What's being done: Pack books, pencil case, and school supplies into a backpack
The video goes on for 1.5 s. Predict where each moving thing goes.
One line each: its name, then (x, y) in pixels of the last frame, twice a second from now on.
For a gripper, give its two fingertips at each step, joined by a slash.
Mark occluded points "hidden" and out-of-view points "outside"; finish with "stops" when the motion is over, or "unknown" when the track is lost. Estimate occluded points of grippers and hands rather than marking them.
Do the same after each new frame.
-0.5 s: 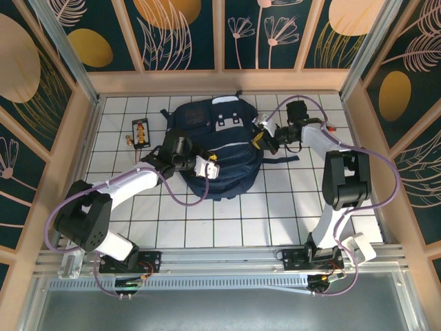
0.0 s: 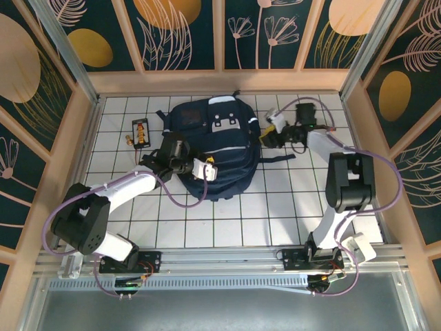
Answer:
left gripper: (211, 159)/(209, 161) (168, 112)/(195, 136) (121, 164)/(157, 163) (115, 157)/(151, 154)
right gripper: (260, 139)/(260, 137) (293, 126)/(329, 128) (293, 161)/(326, 168) (296, 152)/(328, 158)

